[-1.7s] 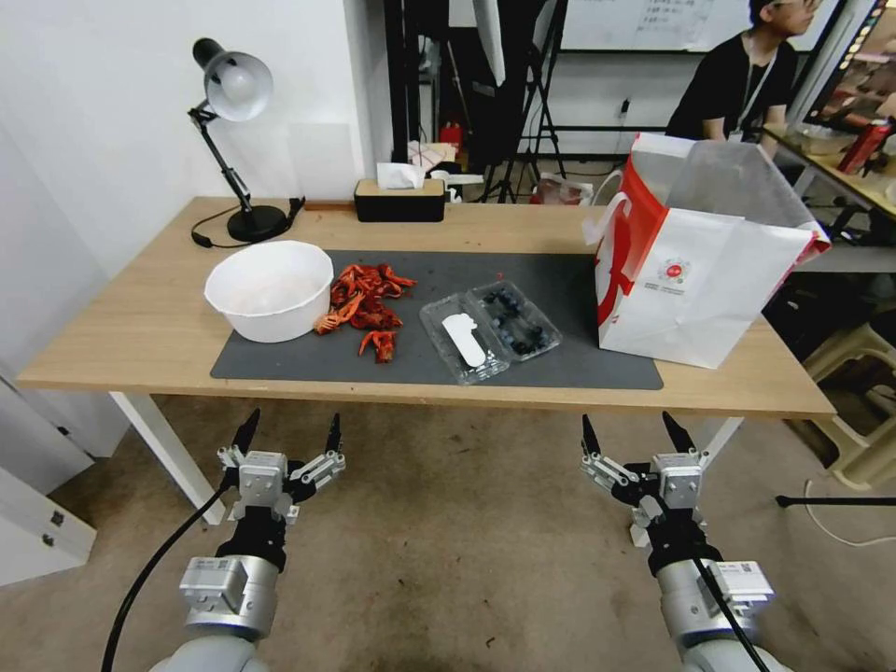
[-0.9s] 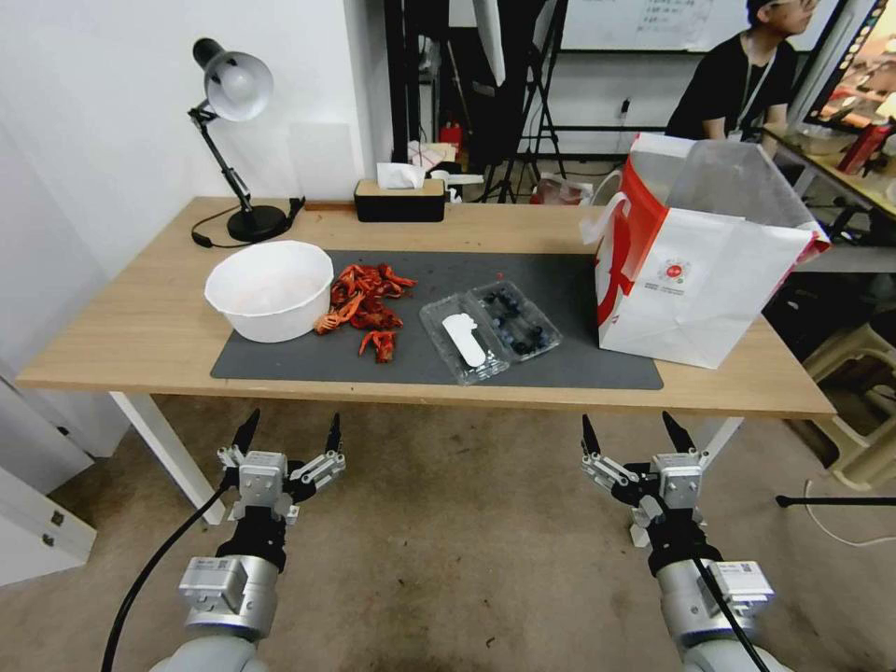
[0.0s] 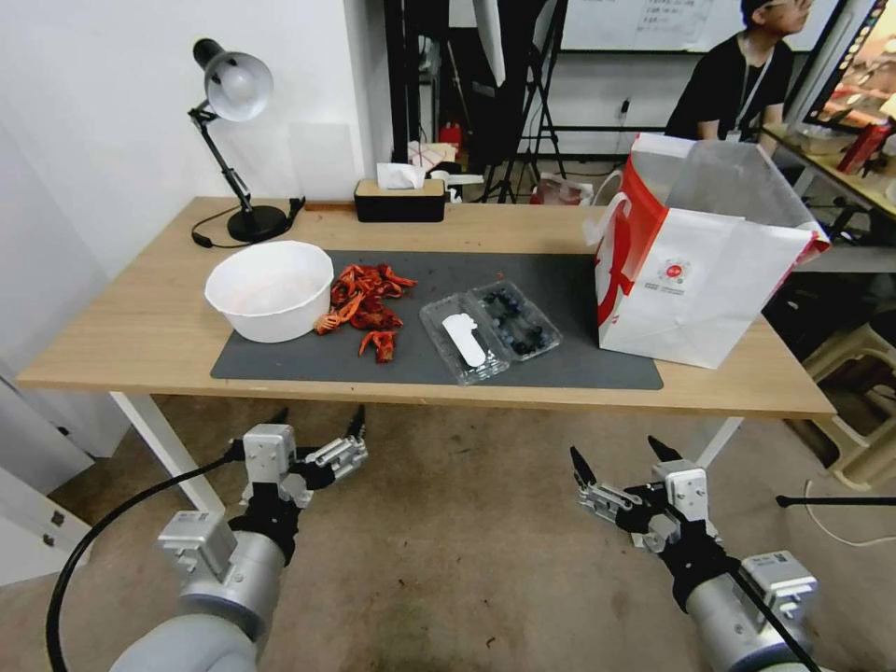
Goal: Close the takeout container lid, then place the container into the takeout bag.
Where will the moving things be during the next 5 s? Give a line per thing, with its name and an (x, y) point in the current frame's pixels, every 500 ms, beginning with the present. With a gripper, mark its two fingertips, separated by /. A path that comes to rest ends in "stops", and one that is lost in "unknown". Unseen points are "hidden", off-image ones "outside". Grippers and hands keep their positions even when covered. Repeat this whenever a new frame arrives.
robot's left gripper: (294, 414)/(367, 411) (305, 411)/(376, 409) (312, 411)/(382, 410) (315, 415)/(383, 413) (312, 419)/(380, 417) (308, 424)/(375, 421) (303, 430)/(370, 426) (302, 434)/(369, 429) stops
robot's right gripper: (648, 439)/(574, 450) (655, 432)/(579, 443) (661, 408)/(588, 428) (638, 362)/(575, 382) (633, 323)/(577, 343) (590, 307)/(540, 322) (580, 295)/(529, 312) (576, 302)/(527, 322) (570, 294)/(521, 311) (572, 302)/(523, 318) (580, 313)/(530, 327)

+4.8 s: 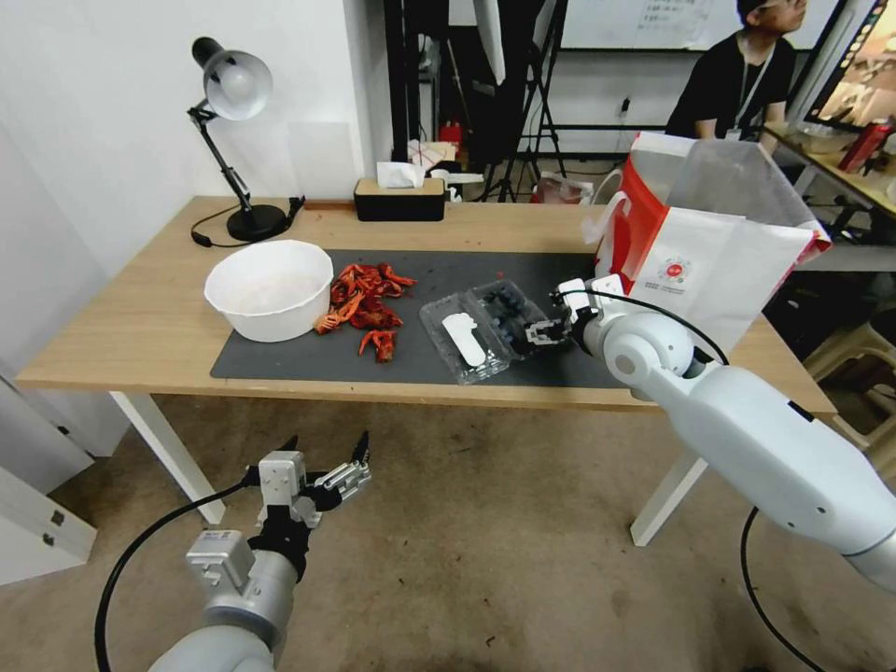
robot's left gripper: (300, 439)/(367, 434) (300, 438)/(367, 434) (300, 438)/(367, 434) (302, 440)/(370, 436) (301, 441)/(369, 437) (301, 443)/(369, 438) (300, 442)/(368, 438) (303, 441)/(370, 437) (311, 441)/(378, 438) (313, 441)/(379, 438) (327, 435)/(391, 430)
robot's right gripper: (576, 310)/(526, 325) (585, 318)/(534, 331) (592, 324)/(540, 336) (596, 339)/(542, 346) (597, 346)/(541, 351) (597, 352)/(540, 355) (590, 337)/(534, 340) (609, 311)/(552, 327) (672, 352)/(607, 360) (661, 429)/(601, 431) (657, 443)/(598, 444)

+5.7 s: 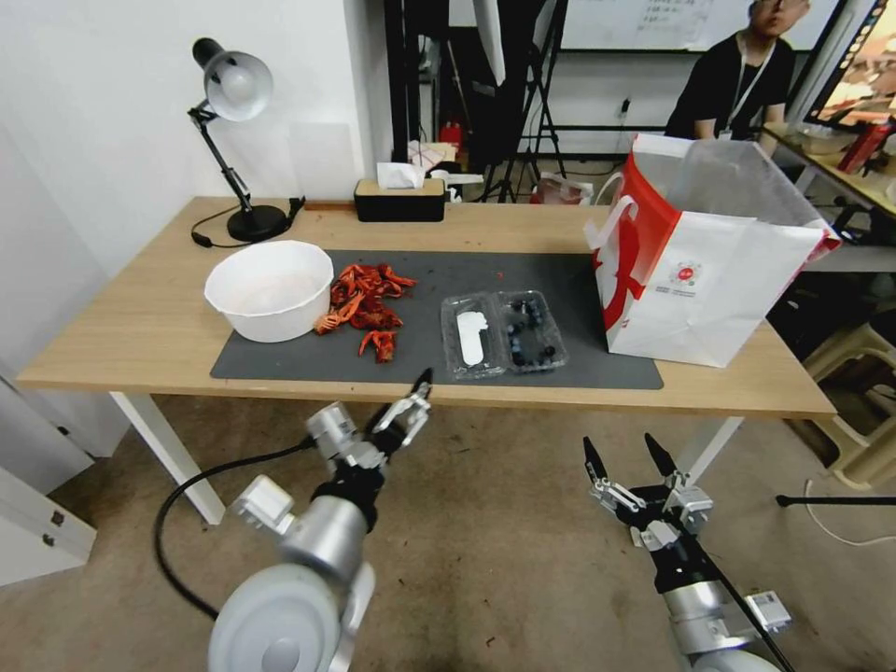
robot's left gripper: (392, 406)/(431, 373) (461, 408)/(498, 374) (484, 387)/(522, 350) (494, 382)/(537, 345) (495, 382)/(540, 343) (495, 380)/(539, 343) (497, 381)/(541, 344) (500, 383)/(543, 345) (496, 382)/(537, 344) (488, 380)/(527, 340) (482, 373)/(516, 330)
robot's right gripper: (645, 435)/(587, 440) (649, 448)/(590, 451) (647, 460)/(587, 462) (644, 465)/(584, 466) (644, 469)/(584, 470) (644, 471)/(584, 470) (646, 475)/(587, 474) (646, 475)/(588, 474) (645, 476)/(586, 475) (641, 477)/(582, 476) (637, 478)/(577, 479)

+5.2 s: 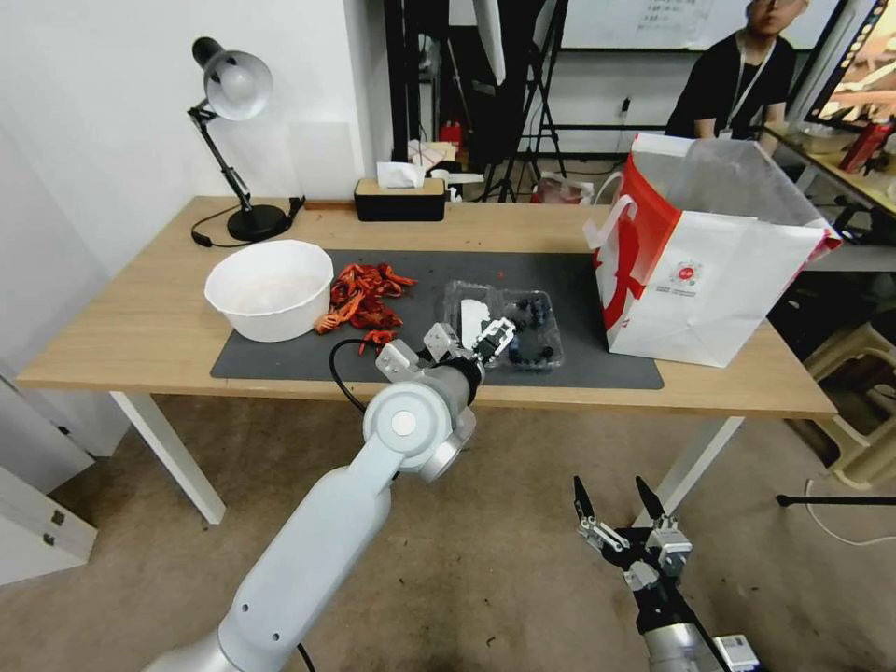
clear plastic takeout container: (503, 328) (507, 322) (519, 319) (527, 321) stops
robot's left gripper: (483, 366)/(516, 323) (484, 354)/(516, 312) (493, 330)/(527, 291) (501, 317)/(535, 284) (519, 311)/(554, 284) (541, 315)/(575, 288) (551, 317)/(572, 298) (554, 324)/(557, 322) (548, 332)/(549, 332) (541, 333)/(541, 333) (538, 338)/(538, 338)
robot's right gripper: (636, 478)/(577, 479) (636, 478)/(576, 479) (636, 479)/(576, 480) (639, 480)/(579, 482) (641, 482)/(581, 485) (642, 487)/(582, 489) (640, 488)/(581, 489) (646, 468)/(586, 469) (655, 376)/(618, 361) (622, 334)/(603, 298) (608, 322)/(581, 285)

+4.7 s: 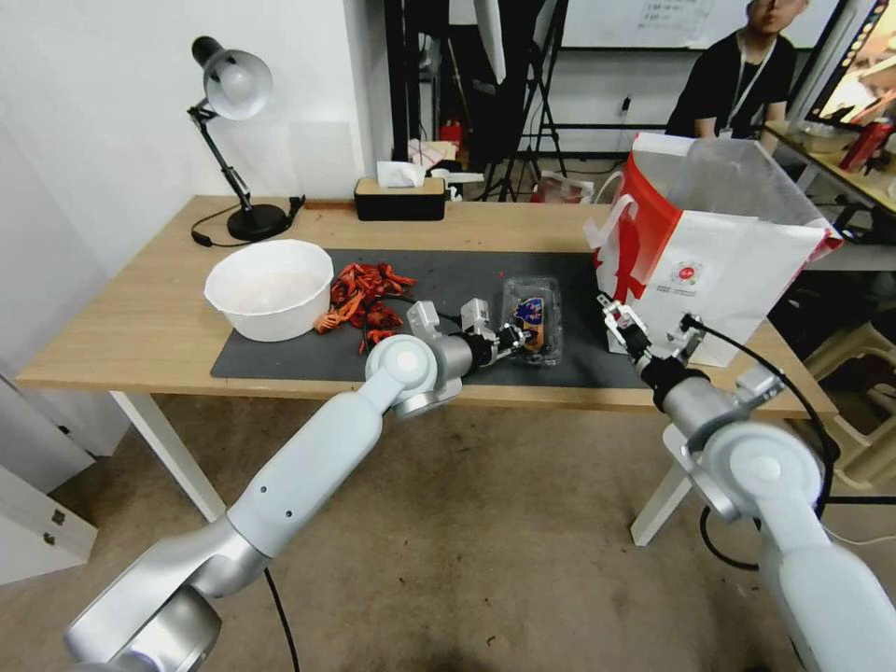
clear plastic takeout container: (532, 321) (532, 321) (531, 321) (530, 321) (528, 321) (524, 322) (523, 322) (523, 322) (519, 319) (515, 316) (525, 298)
robot's left gripper: (538, 335)/(538, 335) (539, 337)/(539, 337) (534, 335)/(534, 335) (531, 337)/(531, 337) (527, 337)/(527, 337) (526, 336)/(526, 336) (524, 334)/(524, 334) (506, 331)/(506, 331) (449, 349)/(449, 349) (400, 369)/(418, 373) (314, 396)/(365, 404)
robot's right gripper: (614, 327)/(593, 290) (599, 325)/(568, 291) (569, 325)/(533, 296) (563, 328)/(523, 302) (549, 331)/(511, 303) (539, 330)/(513, 309) (529, 327)/(523, 322) (527, 322)/(527, 321) (525, 315)/(525, 315) (521, 310)/(520, 310) (521, 307)/(521, 307)

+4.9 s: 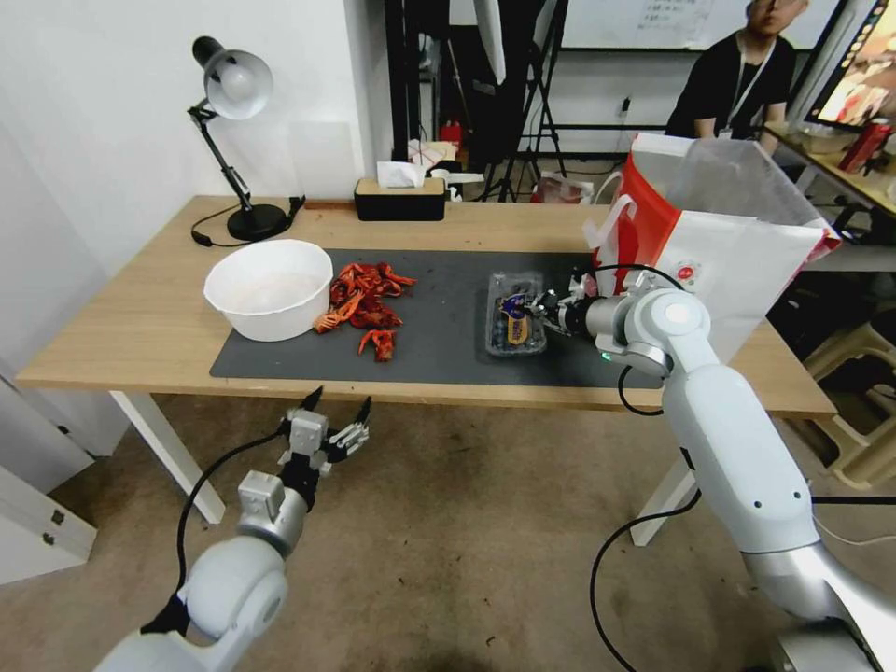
clear plastic takeout container: (517, 314) (558, 233) (600, 153) (641, 73) (735, 94) hidden hidden hidden hidden hidden hidden
robot's left gripper: (325, 390)/(370, 399) (298, 413)/(358, 416) (295, 425)/(354, 424) (294, 428)/(353, 426) (297, 427)/(356, 424) (299, 427)/(357, 424) (298, 425)/(357, 422) (299, 425)/(357, 422) (296, 422)/(355, 419) (294, 422)/(353, 417) (285, 420)/(346, 415)
robot's right gripper: (522, 308)/(522, 308) (517, 292)/(517, 292) (521, 206)/(520, 206) (654, 71)/(654, 71) (772, 90)/(772, 90) (751, 150)/(730, 141) (758, 162)/(707, 138) (729, 119)/(669, 102) (692, 205)/(626, 211) (670, 334)/(607, 339) (662, 408)/(601, 407)

